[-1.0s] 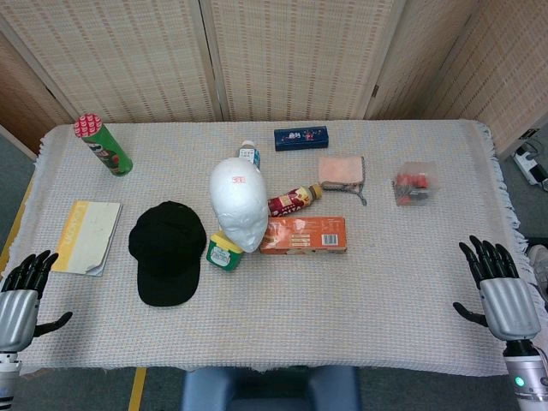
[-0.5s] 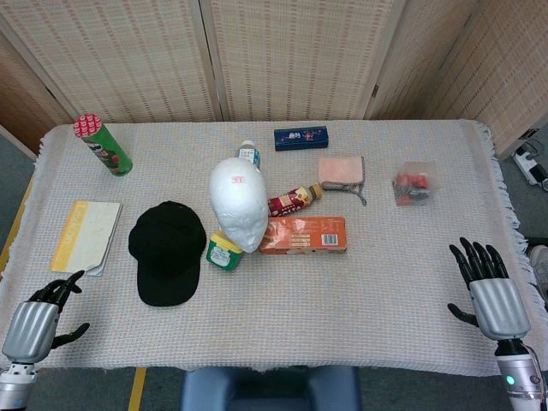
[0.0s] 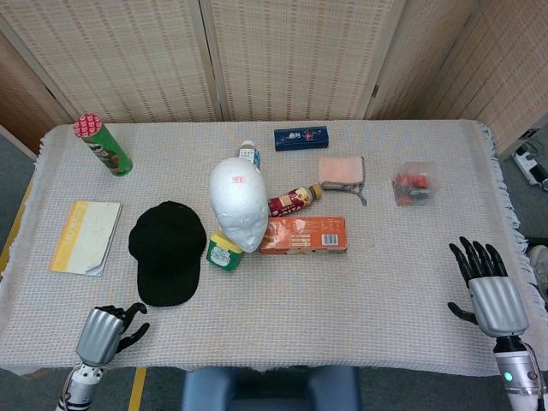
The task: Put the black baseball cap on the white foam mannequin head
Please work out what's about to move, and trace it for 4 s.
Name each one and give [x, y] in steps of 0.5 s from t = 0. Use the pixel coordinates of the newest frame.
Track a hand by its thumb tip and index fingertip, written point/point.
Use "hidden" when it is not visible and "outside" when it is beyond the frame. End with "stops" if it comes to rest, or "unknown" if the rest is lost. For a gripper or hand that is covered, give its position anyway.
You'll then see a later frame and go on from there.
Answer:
black baseball cap: [168, 253] [168, 253] [168, 251] [167, 249] [164, 233] [152, 191] [176, 152] [231, 173] [240, 204]
left robot hand: [148, 325]/[146, 311] [167, 317]/[167, 303] [172, 308]/[173, 293] [161, 296]/[163, 281] [154, 277]/[154, 263] [136, 229]/[133, 219] [157, 195]/[153, 185] [215, 219]/[214, 207] [235, 250]/[241, 235]
right robot hand: [449, 303]/[450, 244] [450, 302]/[453, 243] [451, 304]/[453, 244] [451, 306]/[452, 247] [449, 308]/[449, 248] [449, 309]/[448, 249] [451, 306]/[453, 245] [457, 302]/[462, 241] [458, 302]/[463, 241]

